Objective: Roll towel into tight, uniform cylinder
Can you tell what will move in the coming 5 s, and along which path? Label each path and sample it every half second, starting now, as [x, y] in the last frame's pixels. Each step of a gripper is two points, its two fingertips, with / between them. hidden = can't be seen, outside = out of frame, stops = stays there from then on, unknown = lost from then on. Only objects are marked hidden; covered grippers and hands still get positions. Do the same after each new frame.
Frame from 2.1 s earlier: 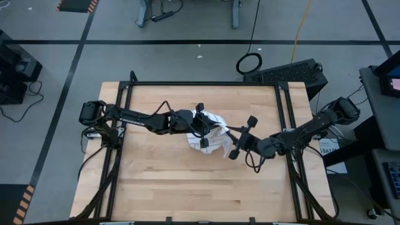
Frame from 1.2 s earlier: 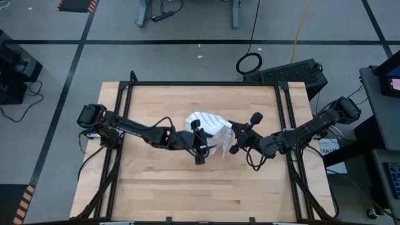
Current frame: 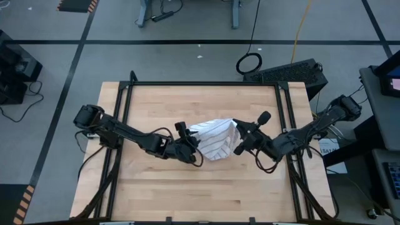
white striped towel: [213, 138] [218, 136] [207, 134] [189, 132] [184, 125] [184, 124] [185, 124] [186, 124] [187, 126] [189, 129] [189, 131]
robot's left gripper: [198, 131]/[201, 140] [201, 127]/[201, 127] [184, 114]/[184, 114] [176, 97]/[176, 97] [192, 99]/[192, 99] [195, 110]/[199, 117] [212, 124]/[214, 135] [215, 129]/[216, 135] [215, 136]/[214, 136] [210, 143]/[210, 143] [204, 149]/[204, 150]
robot's right gripper: [233, 120]/[233, 120] [238, 124]/[238, 124] [249, 122]/[249, 122] [238, 128]/[238, 128] [226, 136]/[226, 136] [223, 130]/[223, 130] [219, 133]/[219, 133] [218, 135]/[218, 135] [219, 140]/[219, 137] [233, 158]/[235, 150] [235, 161]/[236, 154]

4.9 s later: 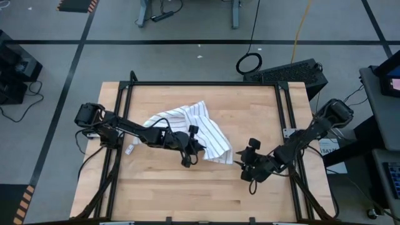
white striped towel: [189, 131] [189, 132] [189, 132] [190, 134] [191, 136] [192, 136] stops
robot's left gripper: [206, 149]/[206, 149] [203, 151]/[203, 151] [203, 150]/[203, 151] [203, 150]/[203, 151] [201, 149]/[201, 150] [198, 150]/[198, 158] [195, 165]/[193, 173] [193, 171]/[193, 179] [194, 173]/[194, 182] [189, 164]/[191, 174] [189, 151]/[188, 157]
robot's right gripper: [234, 161]/[236, 153] [230, 158]/[232, 151] [230, 151]/[230, 150] [232, 159]/[232, 158] [233, 165]/[233, 165] [233, 167]/[233, 167] stops

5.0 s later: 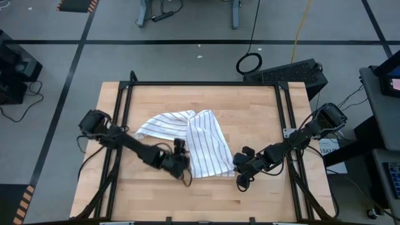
robot's left gripper: [189, 151]/[188, 157] [187, 134]/[187, 138] [190, 159]/[189, 166] [190, 166]/[191, 177] [191, 166]/[192, 171] [190, 167]/[190, 167] [189, 162]/[189, 163] [190, 161]/[190, 162] [189, 162]/[190, 163] [186, 164]/[186, 164] [183, 165]/[183, 166]
robot's right gripper: [234, 170]/[234, 170] [234, 170]/[234, 170] [232, 171]/[232, 171] [232, 171]/[232, 171] [231, 170]/[232, 170] [231, 173]/[231, 173] [231, 181]/[231, 177] [225, 186]/[225, 183] [225, 181]/[225, 181] stops

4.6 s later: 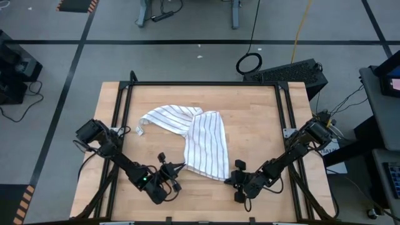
robot's left gripper: [186, 164]/[186, 165] [183, 165]/[183, 167] [184, 170]/[185, 176] [186, 170]/[186, 175] [185, 169]/[184, 174] [185, 173]/[184, 175] [186, 170]/[185, 176] [186, 168]/[185, 173] stops
robot's right gripper: [226, 182]/[226, 182] [225, 182]/[225, 182] [221, 183]/[221, 183] [220, 182]/[220, 182] [219, 184]/[219, 184] [218, 182]/[218, 182] [217, 186]/[217, 186] [217, 185]/[217, 185] [217, 183]/[217, 183] stops

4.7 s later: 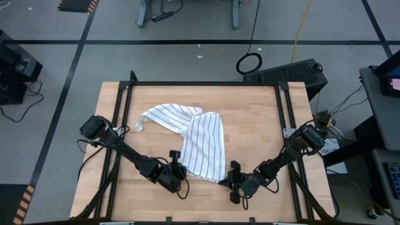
robot's right gripper: [219, 183]/[219, 183] [220, 183]/[220, 183] [220, 183]/[220, 183] [220, 184]/[220, 184] [223, 184]/[223, 184] [221, 184]/[221, 184] [222, 182]/[222, 182] [223, 182]/[223, 182] [223, 182]/[223, 182] [224, 181]/[224, 179] [227, 184]/[227, 176]

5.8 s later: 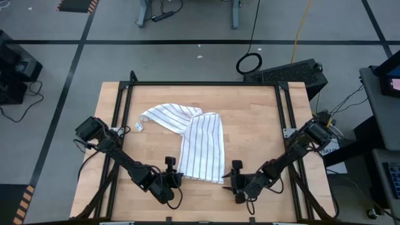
robot's left gripper: [184, 174]/[184, 175] [184, 174]/[184, 175] [183, 172]/[183, 176] [206, 172]/[207, 184] [214, 169]/[216, 182] [216, 169]/[216, 170] [218, 171]/[218, 171] stops
robot's right gripper: [222, 186]/[222, 178] [221, 182]/[221, 179] [222, 181]/[222, 181] [220, 176]/[220, 176] [218, 173]/[218, 173] [218, 173]/[218, 173] [226, 181]/[225, 174] [224, 176]/[224, 172] [224, 174]/[224, 170] [222, 171]/[222, 170] [222, 171]/[222, 171]

